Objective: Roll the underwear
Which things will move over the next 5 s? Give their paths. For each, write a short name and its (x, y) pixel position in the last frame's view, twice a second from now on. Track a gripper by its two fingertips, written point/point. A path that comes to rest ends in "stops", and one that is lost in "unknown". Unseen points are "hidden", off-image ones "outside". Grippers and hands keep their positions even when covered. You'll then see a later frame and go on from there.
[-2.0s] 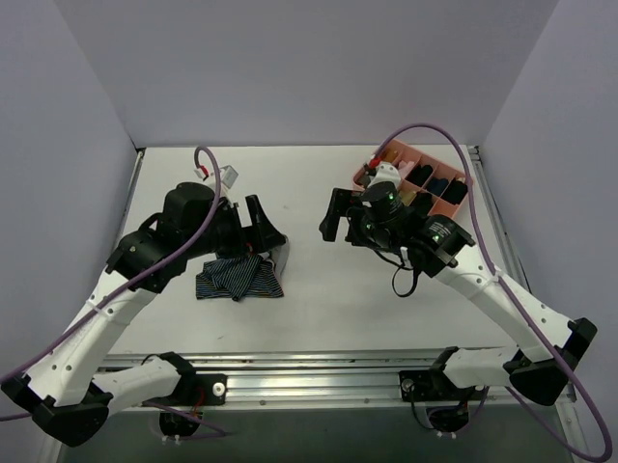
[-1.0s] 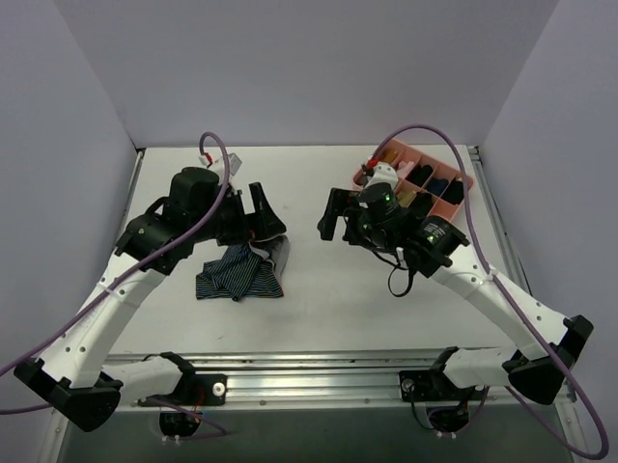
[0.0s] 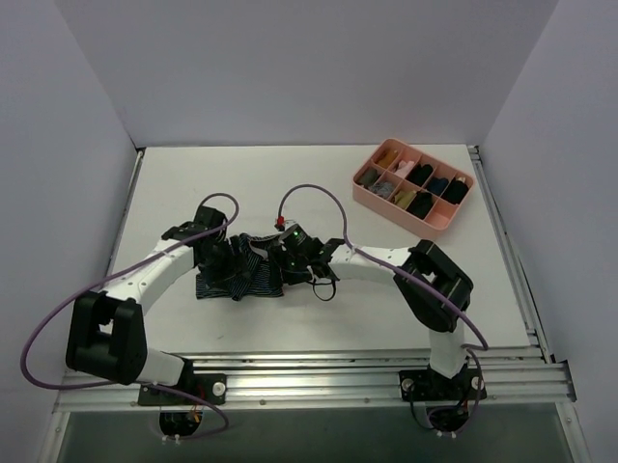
dark striped underwear: (248, 272) (250, 273) (269, 280) (293, 290) (295, 290) (295, 290) (295, 279) (296, 262) (300, 248) (296, 268) (305, 233)
robot's left gripper: (229, 288)/(251, 278) (245, 291)/(247, 290) (244, 255)/(244, 255) (238, 273)/(238, 273) (249, 245)/(269, 234) (268, 257)/(286, 243) (273, 258)/(282, 251) (277, 214)/(277, 214) (273, 215)/(273, 215) (253, 287)/(253, 287) (254, 168)/(254, 168)
robot's right gripper: (271, 284)/(287, 281) (279, 287)/(284, 286) (314, 283)/(317, 282) (357, 286)/(361, 285) (356, 289)/(360, 289) (351, 286)/(354, 286) (352, 291)/(355, 290) (351, 247)/(354, 246) (363, 233)/(366, 233) (345, 308)/(348, 307) (353, 196)/(356, 196)

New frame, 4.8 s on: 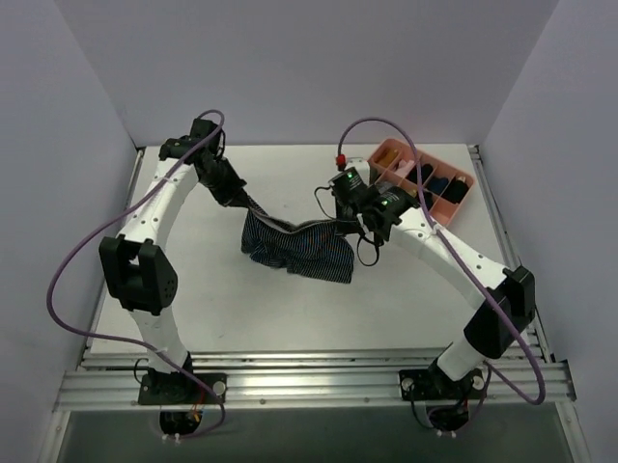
dark striped underwear: (297, 246) (318, 208) (294, 255) (284, 282) (287, 282) (290, 267) (292, 258) stops
robot's left gripper: (251, 208)/(251, 208) (266, 168)/(266, 168) (244, 259)/(246, 257) (218, 271)/(233, 260) (237, 276)/(249, 268) (246, 234)/(257, 227) (290, 245)/(305, 243) (326, 290)/(341, 293) (334, 304)/(348, 309) (331, 307)/(344, 313) (326, 302)/(339, 309)
robot's right gripper: (343, 226)/(347, 225) (357, 184)/(361, 183) (333, 296)/(336, 295) (321, 299)/(338, 294) (341, 281)/(354, 281) (346, 257)/(357, 258) (359, 243)/(370, 246) (353, 249)/(361, 252) stops

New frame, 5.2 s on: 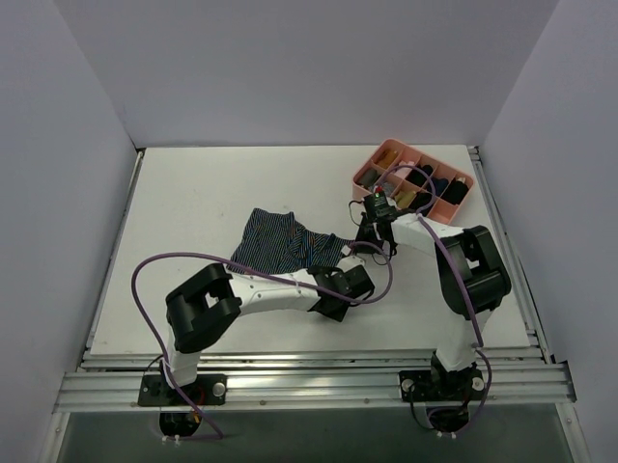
dark striped underwear: (292, 258) (297, 265) (334, 270) (335, 269) (327, 263) (322, 266) (317, 261) (315, 260) (315, 260) (315, 260) (320, 258)
robot's left gripper: (324, 306)/(335, 312) (336, 317)/(336, 317) (357, 315)/(357, 315) (326, 302)/(326, 302) (296, 281)/(296, 281) (284, 288)/(284, 288) (275, 276)/(276, 276) (260, 261)/(271, 257) (297, 289)/(309, 288) (300, 307)/(314, 305) (301, 308)/(313, 306)
robot's right gripper: (355, 250)/(357, 251) (366, 255)/(369, 256) (404, 249)/(407, 250) (374, 230)/(377, 231) (348, 215)/(352, 216) (323, 222)/(326, 223) (317, 221)/(320, 221) (320, 225)/(330, 225) (344, 251)/(355, 250) (346, 255)/(354, 255) (358, 249)/(361, 249)

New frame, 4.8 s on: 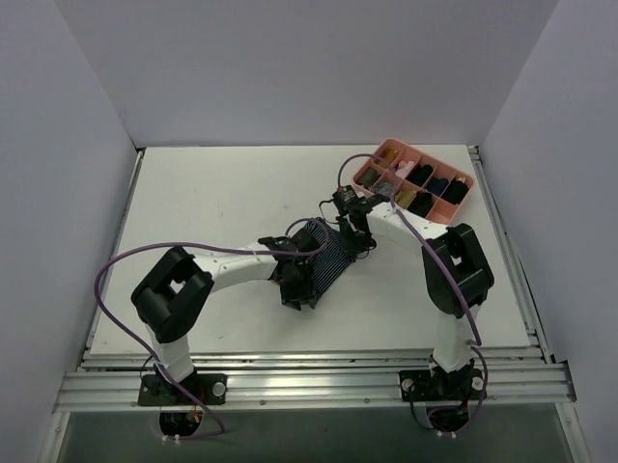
dark striped underwear: (315, 260) (328, 255) (327, 256) (326, 257) (315, 260) (322, 259) (326, 259) (324, 264) (321, 266) stops
robot's left gripper: (301, 308)/(313, 307) (301, 308)/(312, 306) (295, 302)/(307, 299) (302, 282)/(306, 281) (281, 285)/(286, 283) (300, 285)/(304, 283) (310, 292)/(313, 290) (309, 292)/(312, 291) (278, 253)/(289, 247) (286, 260)/(294, 256) (309, 307)/(315, 305)
robot's right gripper: (351, 254)/(354, 254) (374, 241)/(379, 241) (368, 231)/(374, 231) (348, 264)/(354, 264) (327, 287)/(332, 288) (339, 248)/(345, 249) (348, 243)/(353, 244) (357, 231)/(362, 231) (344, 227)/(350, 228) (361, 260)/(367, 260) (363, 275)/(369, 275)

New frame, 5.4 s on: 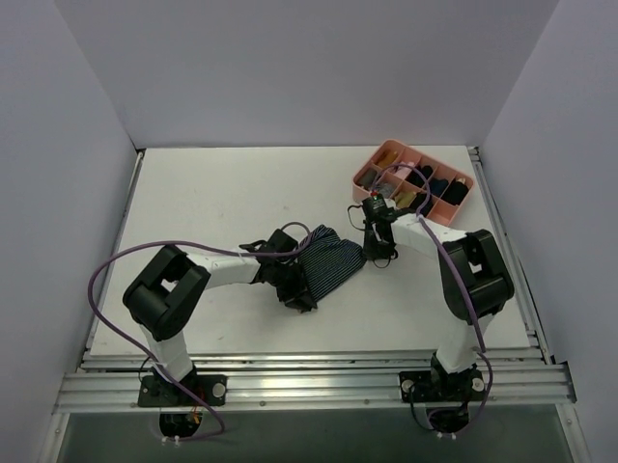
dark striped underwear: (319, 266) (320, 266) (314, 269) (314, 268) (317, 262) (315, 263) (315, 263) (315, 263) (308, 274) (306, 295) (308, 305)
robot's left gripper: (311, 308)/(316, 305) (308, 309)/(315, 306) (278, 249)/(291, 244) (265, 279)/(277, 275) (291, 313)/(300, 308) (270, 236)/(287, 226) (282, 239)/(301, 234) (291, 242)/(309, 240) (294, 248)/(294, 248) (273, 308)/(284, 301) (250, 299)/(267, 285)
robot's right gripper: (369, 257)/(374, 257) (374, 250)/(380, 250) (368, 271)/(373, 272) (360, 266)/(366, 267) (349, 229)/(355, 229) (353, 240)/(360, 240) (358, 247)/(365, 248) (359, 250)/(367, 250) (343, 266)/(350, 266) (323, 310)/(330, 309) (303, 328)/(313, 324)

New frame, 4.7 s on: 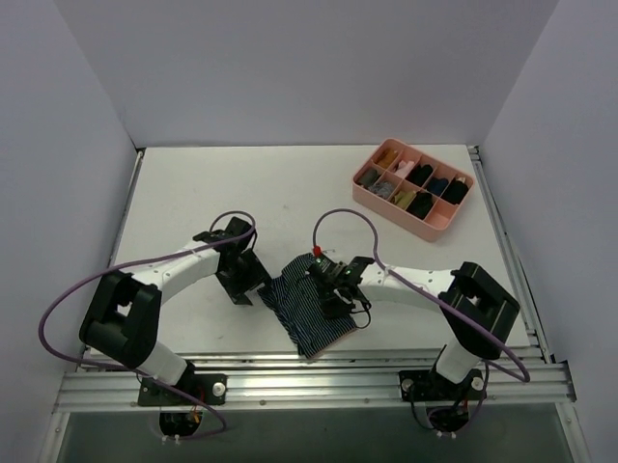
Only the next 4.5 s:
dark striped underwear: (308, 305) (307, 305) (301, 304) (286, 303) (275, 297) (272, 294) (270, 290) (272, 279) (275, 274) (276, 279)
robot's left gripper: (253, 303)/(270, 290) (254, 299)/(271, 285) (256, 301)/(269, 291) (251, 291)/(251, 291) (236, 267)/(236, 267) (244, 254)/(244, 254) (236, 253)/(236, 253) (249, 246)/(249, 246) (259, 240)/(259, 240) (255, 251)/(255, 251)
robot's right gripper: (325, 317)/(332, 315) (294, 346)/(307, 340) (296, 354)/(308, 348) (296, 351)/(299, 349) (263, 343)/(266, 341) (261, 330)/(264, 329) (259, 322)/(262, 321) (264, 306)/(266, 305) (277, 306)/(279, 305) (286, 291)/(291, 289)

